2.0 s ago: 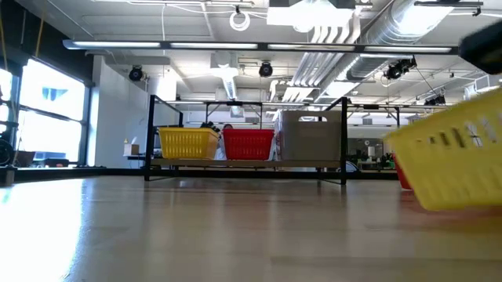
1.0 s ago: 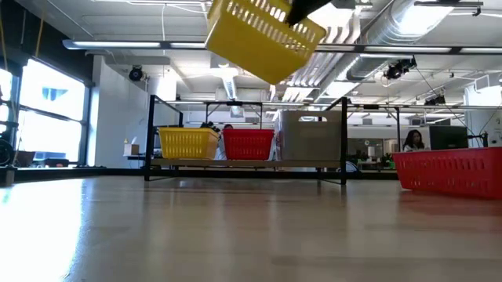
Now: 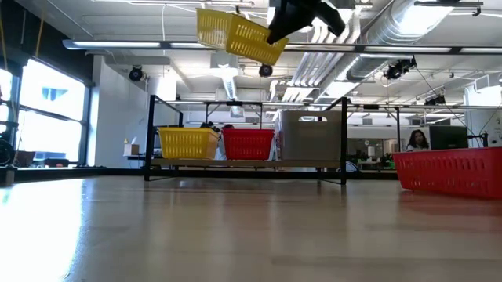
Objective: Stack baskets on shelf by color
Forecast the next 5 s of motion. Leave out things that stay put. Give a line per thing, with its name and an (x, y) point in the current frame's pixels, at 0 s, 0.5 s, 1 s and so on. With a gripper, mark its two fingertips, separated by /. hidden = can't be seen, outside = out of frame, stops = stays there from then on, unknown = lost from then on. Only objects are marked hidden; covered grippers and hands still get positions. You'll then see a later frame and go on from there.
yellow slotted basket: (241, 37) (243, 37) (245, 35) (246, 33) (247, 31) (235, 36) (210, 42) (211, 56) (217, 72) (205, 74) (214, 88)
robot's left gripper: outside (195, 2)/outside (205, 23)/(219, 17) (211, 31)/(217, 29) (214, 31)/(214, 31) (202, 36)/(202, 36) (175, 35)/(175, 35) (179, 53)/(179, 53) (180, 70)/(180, 70) (180, 72)/(180, 72) (202, 89)/(202, 89)
robot's right gripper: (269, 43)/(269, 43) (268, 41)/(268, 41) (270, 42)/(270, 42) (270, 40)/(270, 40) (268, 39)/(266, 37) (278, 36)/(275, 28) (294, 18)/(294, 11) (302, 26)/(303, 19) (304, 37)/(305, 32) stops

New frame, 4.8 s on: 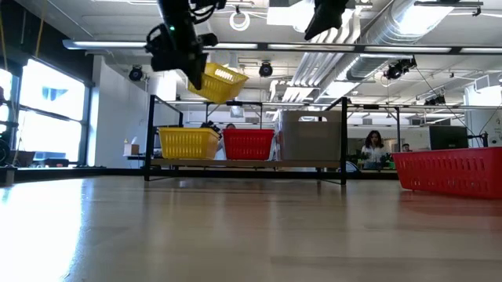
yellow slotted basket: (217, 82) (209, 96) (206, 104) (203, 110) (198, 113) (193, 118) (188, 139) stops
robot's left gripper: (197, 83)/(197, 83) (187, 94)/(188, 93) (178, 98)/(178, 98) (180, 106)/(180, 106) (178, 108)/(179, 107) (181, 108)/(185, 107) (171, 106)/(175, 105) (178, 88)/(182, 86) (184, 58)/(189, 57) (199, 41)/(203, 39) (212, 28)/(215, 27)
robot's right gripper: (305, 39)/(306, 34) (304, 39)/(306, 35) (305, 40)/(306, 35) (305, 40)/(306, 35) (304, 40)/(305, 36) (303, 40)/(304, 36) (303, 40)/(303, 35) (305, 42)/(305, 38) (325, 53)/(328, 53) (377, 45)/(377, 52) (427, 46)/(420, 53)

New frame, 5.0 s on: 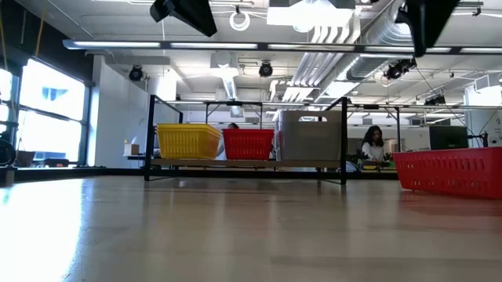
red slotted basket: (455, 172) (455, 172) (455, 172) (454, 159) (406, 130) (328, 91) (265, 70) (246, 87) (251, 110) (253, 125) (252, 134)
robot's left gripper: (212, 28)/(215, 27) (214, 28)/(216, 25) (214, 27)/(216, 24) (214, 26)/(216, 24) (213, 26)/(215, 24) (199, 36)/(199, 34) (154, 53)/(154, 54) (152, 56)/(152, 57) (153, 62)/(154, 62) stops
robot's right gripper: (427, 46)/(420, 53) outside/(484, 94) outside outside (477, 90)/(477, 90) (365, 39)/(365, 39) (268, 54)/(268, 54) (252, 85)/(252, 85) (257, 111)/(257, 111) (259, 126)/(259, 126) (259, 128)/(259, 128)

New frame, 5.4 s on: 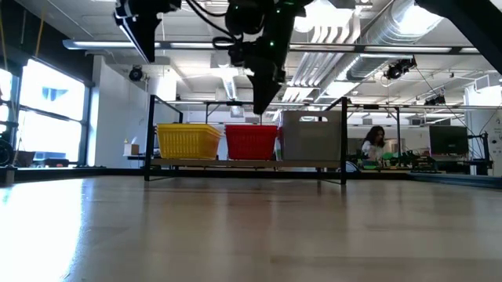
robot's left gripper: (150, 57)/(151, 57) (134, 25)/(135, 24) outside outside outside outside outside outside outside outside outside
robot's right gripper: (257, 115)/(260, 115) (234, 83)/(241, 90) (164, 8)/(175, 28) outside outside outside outside outside outside outside outside

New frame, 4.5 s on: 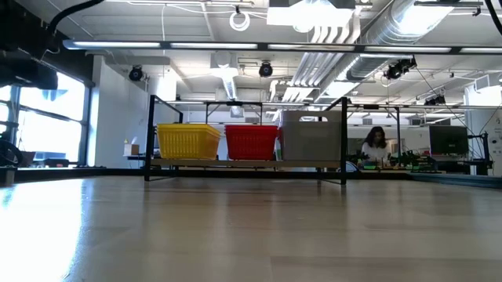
gray bin with handles: hidden hidden hidden hidden hidden (162, 65) (182, 60) (206, 45) (229, 37) (247, 35) (267, 40)
robot's left gripper: outside outside outside outside (95, 94)/(95, 94) (120, 96)/(120, 96) (130, 91)/(130, 91) (159, 84)/(160, 84) (192, 73)/(192, 73) (194, 85)/(198, 81) (211, 84)/(219, 71)
robot's right gripper: outside outside outside outside outside outside outside outside outside/(296, 12) (303, 17)/(302, 18) (299, 15)/(298, 15)

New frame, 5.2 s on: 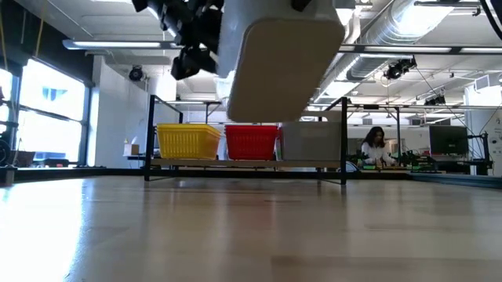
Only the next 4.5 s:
red slotted basket: (251, 141) (251, 141) (251, 141) (251, 141) (251, 141) (251, 141) (251, 141) (249, 141) (241, 141) (241, 141)
gray bin with handles: (278, 44) (286, 54) (285, 36) (293, 39) (298, 54) (302, 76) (304, 93) (303, 104) (297, 105) (298, 105)
red slotted basket: (251, 144) (251, 144) (251, 144) (251, 144) (251, 144) (251, 144) (251, 144) (249, 144) (241, 144) (241, 144)
gray bin with handles: (310, 136) (310, 136) (310, 136) (310, 136) (310, 136) (310, 136) (310, 136) (307, 136) (300, 136) (300, 136)
robot's left gripper: (223, 70)/(229, 57) (236, 45)/(238, 34) (235, 45)/(237, 36) (238, 44)/(240, 36) (234, 50)/(237, 43) stops
robot's right gripper: (299, 12)/(299, 12) (287, 33)/(287, 33) (280, 41)/(280, 41) (297, 34)/(297, 34) (296, 60)/(296, 60) (305, 90)/(305, 90) (308, 104)/(308, 104) (304, 109)/(304, 109) (297, 110)/(297, 110) (298, 110)/(296, 109)

